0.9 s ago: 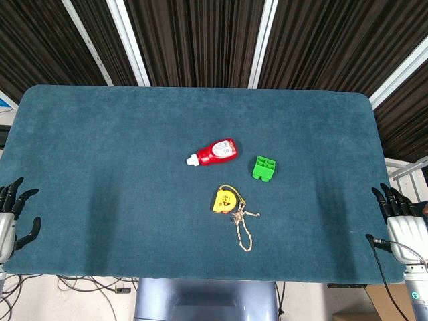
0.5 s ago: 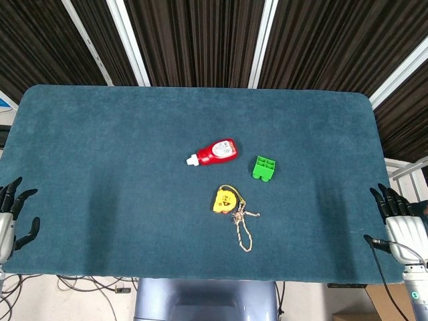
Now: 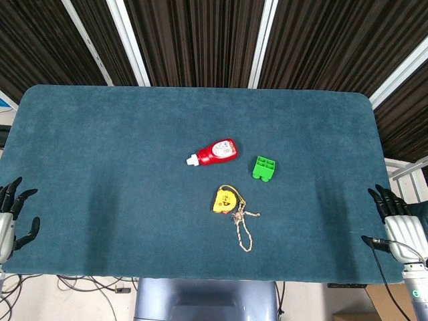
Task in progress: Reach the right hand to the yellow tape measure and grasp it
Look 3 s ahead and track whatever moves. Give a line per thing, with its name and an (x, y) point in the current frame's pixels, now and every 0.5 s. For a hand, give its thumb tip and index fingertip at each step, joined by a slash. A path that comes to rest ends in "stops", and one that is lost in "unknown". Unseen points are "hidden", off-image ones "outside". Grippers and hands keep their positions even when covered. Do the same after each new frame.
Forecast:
right hand: (362, 237)/(368, 189) (338, 235)/(337, 187) (289, 224)/(276, 179) (242, 225)/(220, 185) (231, 220)/(213, 188) (228, 216)/(214, 192) (228, 209)/(216, 185)

